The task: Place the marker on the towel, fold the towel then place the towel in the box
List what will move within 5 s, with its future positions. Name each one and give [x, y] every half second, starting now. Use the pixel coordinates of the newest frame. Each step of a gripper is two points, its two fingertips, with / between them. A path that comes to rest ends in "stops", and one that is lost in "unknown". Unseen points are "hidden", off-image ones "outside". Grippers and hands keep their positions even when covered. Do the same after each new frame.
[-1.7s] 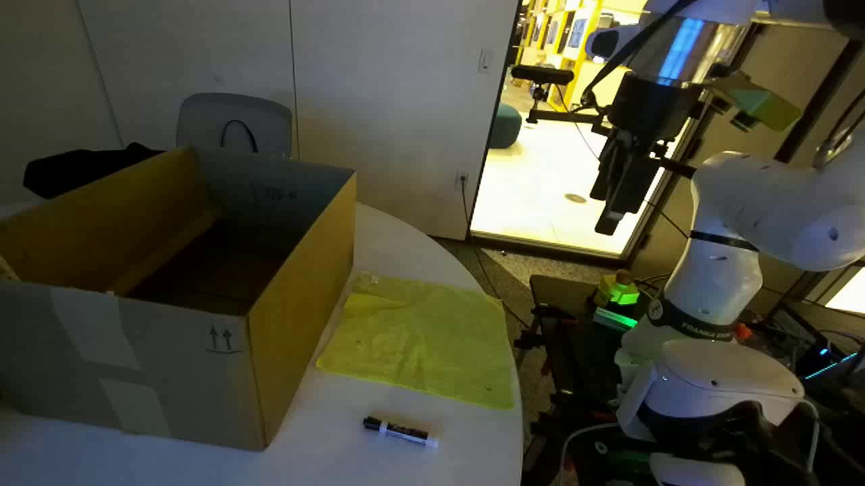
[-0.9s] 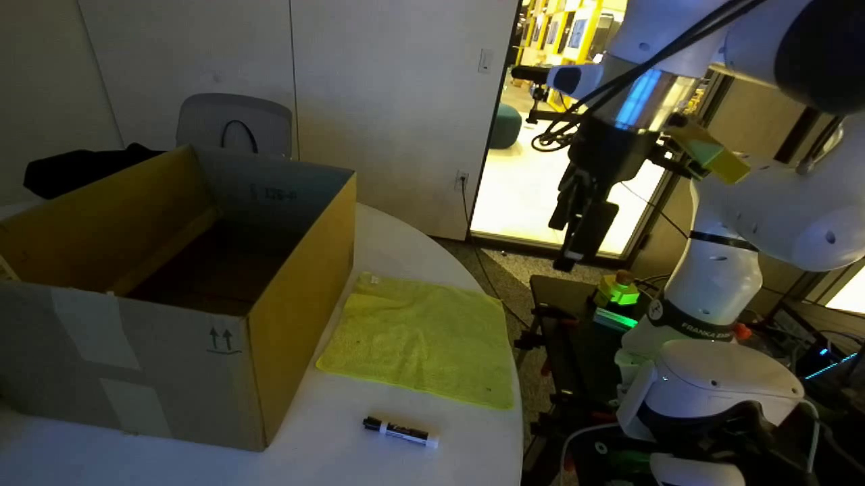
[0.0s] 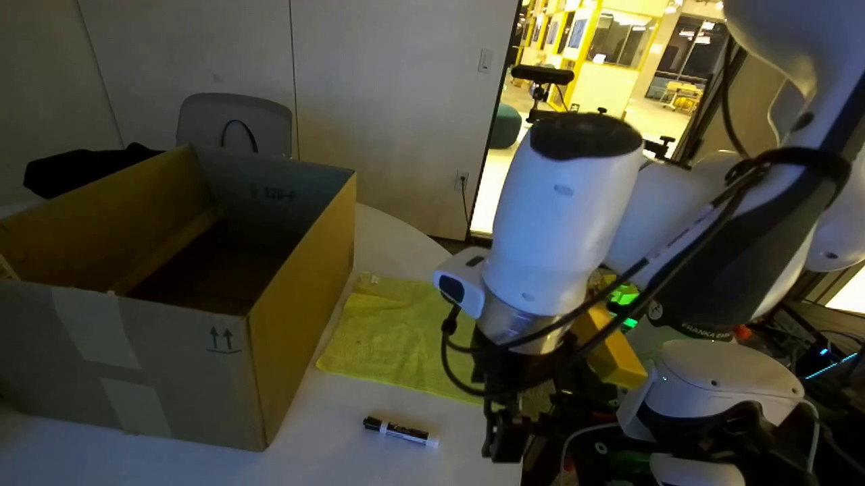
black and white marker: [400, 432] [400, 432] [400, 432] [400, 432] [400, 432] [400, 432] [409, 418] [422, 397] [435, 377] [445, 332] [450, 320]
gripper: [477, 380]/[489, 447] [437, 427]/outside [419, 420]/[423, 485] [412, 416]/[415, 475] [414, 416]/[418, 471] [411, 419]/[413, 468] [404, 438]/[405, 456] [413, 440]/[414, 454] [438, 384]/[437, 396] [449, 332]/[447, 342] [455, 317]/[452, 326]

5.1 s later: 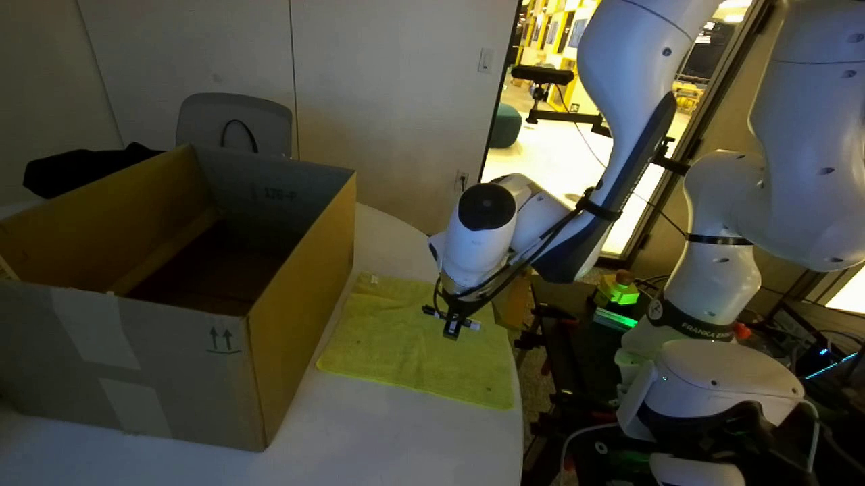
black and white marker: [451, 317] [441, 327] [433, 335] [430, 336] [430, 336] [430, 336] [430, 336] [430, 336] [430, 336] [430, 336] hidden
gripper: [455, 318]/[452, 327] [447, 323]/[441, 338] [446, 312]/[432, 346] [447, 303]/[429, 342] [446, 339]/[433, 387] [447, 379]/[441, 429] [446, 396]/[442, 446] [444, 397]/[440, 443] [442, 402]/[440, 420] [449, 400]/[449, 405] [460, 360]/[458, 364]

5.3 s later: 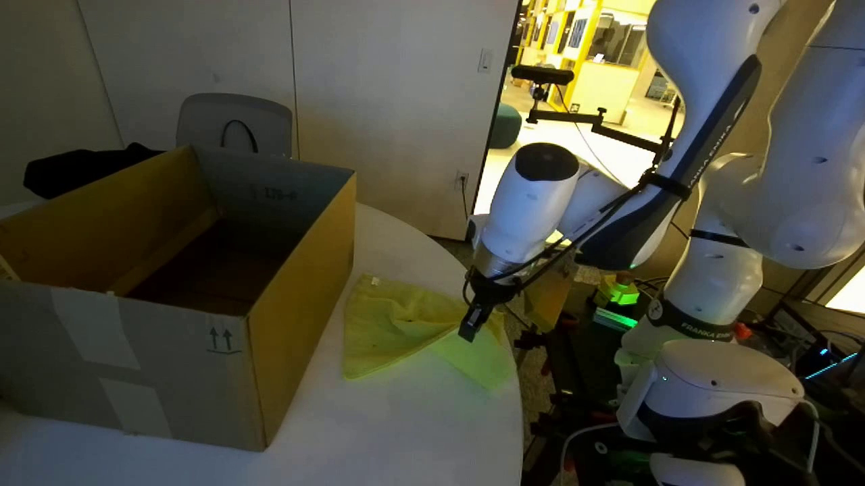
yellow towel: [426, 331] [431, 323] [432, 323] [432, 324] [432, 324] [432, 324] [433, 323] [435, 320] [441, 325] [447, 331] [446, 332]
gripper: [474, 327]/[471, 330] [486, 296]/[482, 298] [503, 301]/[492, 306] [500, 308]/[468, 320] [490, 310]/[457, 329] [474, 310]/[444, 331] [461, 311]/[432, 330] [457, 316]/[432, 334] [446, 327]/[436, 336] [456, 340]/[453, 343] [454, 330]/[451, 334]

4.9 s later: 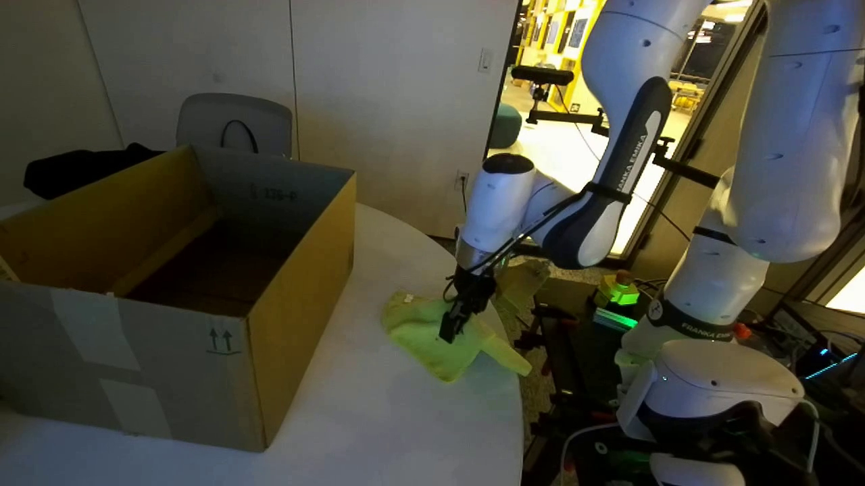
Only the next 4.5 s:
yellow towel: [451, 335] [430, 325] [394, 247] [347, 226] [297, 213] [274, 252] [250, 291] [238, 312] stops
gripper: [460, 334]/[457, 338] [430, 311]/[425, 314] [393, 228]/[386, 229] [325, 183]/[317, 184] [267, 194]/[255, 196] [287, 201]/[245, 214] [327, 170]/[274, 192] [407, 158]/[368, 184] [476, 171]/[450, 197] [514, 197]/[497, 220]

